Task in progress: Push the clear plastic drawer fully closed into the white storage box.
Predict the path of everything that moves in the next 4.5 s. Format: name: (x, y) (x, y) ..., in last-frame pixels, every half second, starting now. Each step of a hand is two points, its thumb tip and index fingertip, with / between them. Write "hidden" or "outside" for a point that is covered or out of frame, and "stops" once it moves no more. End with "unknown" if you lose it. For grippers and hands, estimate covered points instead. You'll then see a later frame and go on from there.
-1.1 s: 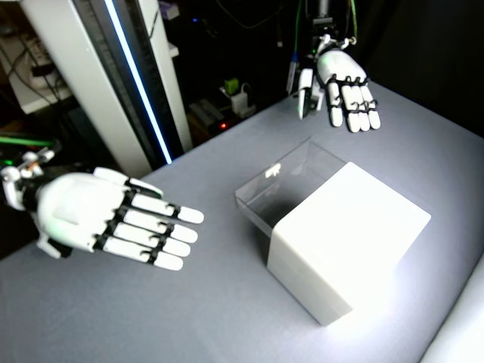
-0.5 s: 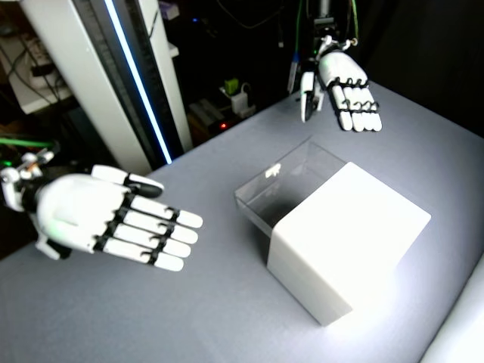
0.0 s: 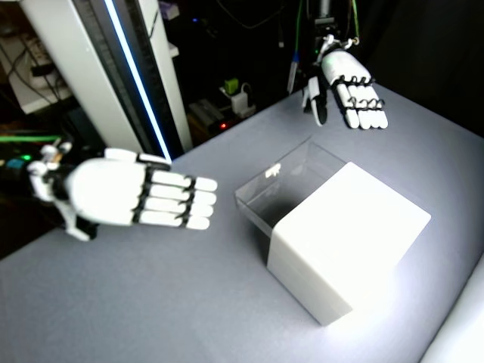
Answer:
clear plastic drawer: (304, 204) (304, 204) (304, 204) (315, 212) (334, 226) (339, 230) (342, 232) stops
left robot hand: (169, 164)/(216, 186) (197, 149)/(245, 157) (214, 142)/(266, 145) (223, 147)/(281, 151) (228, 158)/(295, 165) (233, 158)/(294, 166) (238, 154)/(291, 164) (205, 165)/(250, 183) (161, 185)/(194, 215) (136, 189)/(154, 226)
right robot hand: (321, 124)/(354, 127) (326, 123)/(363, 123) (327, 121)/(368, 120) (329, 120)/(369, 120) (333, 121)/(370, 120) (334, 120)/(370, 119) (334, 120)/(371, 118) (333, 117)/(373, 113) (328, 110)/(378, 101) (321, 104)/(381, 91)

